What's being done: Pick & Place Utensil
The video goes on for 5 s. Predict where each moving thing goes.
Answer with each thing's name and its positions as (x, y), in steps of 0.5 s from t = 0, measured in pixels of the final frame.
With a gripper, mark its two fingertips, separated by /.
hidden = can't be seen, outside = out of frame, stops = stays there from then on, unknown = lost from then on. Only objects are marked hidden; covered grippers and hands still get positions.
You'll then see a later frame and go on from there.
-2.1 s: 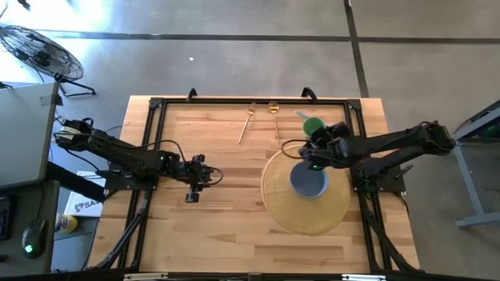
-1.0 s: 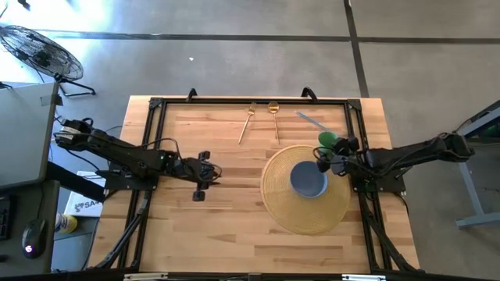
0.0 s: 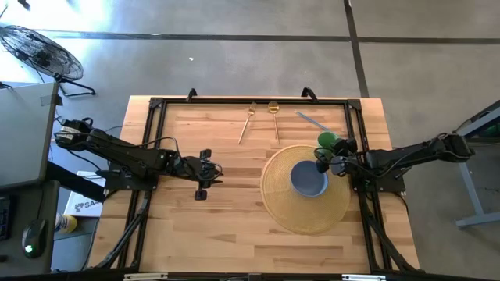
green cup: (326, 143) (325, 144) (325, 147) (326, 150) (326, 154) stops
robot's right gripper: (315, 151)/(330, 142) (315, 153)/(329, 143) (317, 154)/(331, 144) (320, 159)/(334, 150) (321, 163)/(335, 155) (322, 168)/(336, 159) (322, 174)/(336, 166) (325, 179)/(337, 171) (323, 176)/(333, 167) (310, 132)/(323, 123) (300, 114)/(313, 108)

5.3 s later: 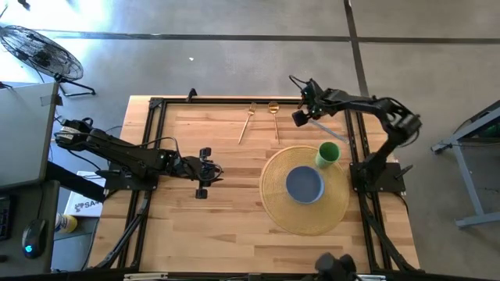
blue straw: (322, 126) (322, 127) (320, 128) (319, 128) (318, 125) (318, 121) (320, 120) (321, 135) stops
robot's right gripper: (301, 119)/(312, 114) (307, 122)/(313, 119) (310, 121)/(312, 120) (312, 122)/(312, 121) (307, 112)/(307, 112) (311, 107)/(311, 107) (319, 124)/(319, 124) (317, 136)/(318, 135) (329, 131)/(334, 126) (307, 128)/(313, 119) (275, 129)/(281, 119)

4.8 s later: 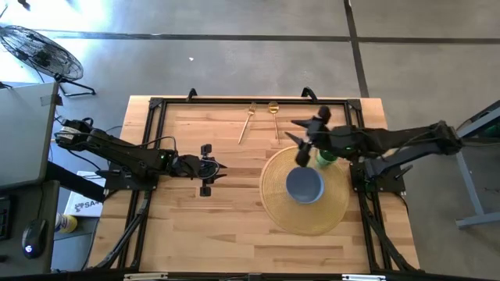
robot's right gripper: (286, 132)/(291, 122) (259, 121)/(264, 112) (259, 117)/(266, 112) (261, 121)/(269, 117) (265, 125)/(274, 123) (267, 128)/(275, 126) (270, 123)/(279, 121) (270, 123)/(279, 121) (271, 124)/(279, 123) (271, 126)/(276, 125) (272, 126)/(274, 126)

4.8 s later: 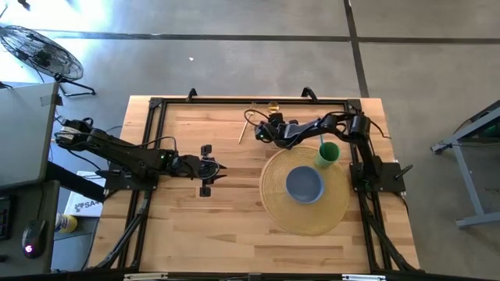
gold spoon: (275, 119) (274, 120) (273, 121) (268, 125) (277, 158) (296, 184) (312, 190) stops
robot's right gripper: (272, 126)/(275, 125) (273, 126)/(274, 126) (272, 126)/(273, 126) (268, 129)/(268, 129) (277, 160)/(278, 159) (300, 188)/(300, 187) (315, 193)/(315, 192) (315, 190)/(316, 190) (313, 191)/(315, 189) (314, 189)/(316, 187) (303, 181)/(305, 178)

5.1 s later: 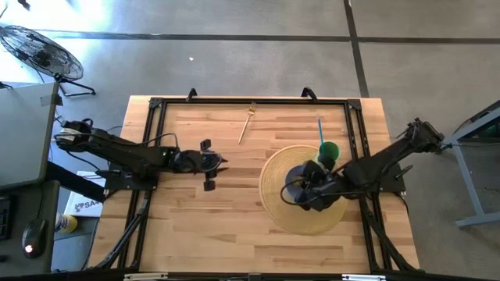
gold fork: (247, 121) (247, 121) (247, 121) (247, 121) (249, 121) (249, 123) (248, 127) (247, 127) (244, 133) (235, 148) (227, 165)
robot's left gripper: (228, 163)/(229, 169) (235, 143)/(237, 148) (240, 131)/(245, 139) (237, 126)/(245, 132) (237, 128)/(245, 133) (239, 128)/(247, 133) (243, 131)/(250, 136) (242, 134)/(246, 137) (240, 140)/(241, 141) (232, 153)/(232, 153) (225, 174)/(225, 174)
robot's right gripper: (298, 179)/(300, 175) (277, 185)/(278, 182) (274, 187)/(275, 183) (272, 190)/(273, 186) (272, 189)/(273, 185) (272, 189)/(273, 185) (272, 188)/(272, 184) (272, 188)/(272, 184) (271, 186)/(272, 183) (271, 183)/(272, 179) (251, 187)/(252, 183)

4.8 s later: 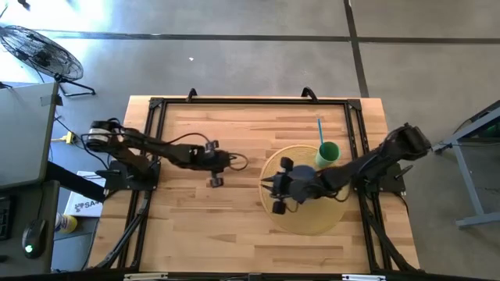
gold fork: (227, 159) (227, 173) (228, 174) (229, 175) (228, 174) (227, 174) (229, 176) (253, 172) (269, 169) (281, 166) (286, 167)
robot's left gripper: (227, 163)/(227, 163) (227, 180)/(227, 181) (228, 178)/(227, 183) (216, 168)/(216, 172) (212, 166)/(211, 169) stops
robot's right gripper: (262, 185)/(263, 181) (244, 183)/(245, 180) (243, 186)/(244, 182) (233, 185)/(234, 176) (228, 185)/(229, 179) (231, 183)/(231, 181) (231, 181)/(231, 180) (243, 170)/(244, 170) (279, 161)/(280, 160) (283, 163)/(283, 162) (282, 166)/(283, 165)

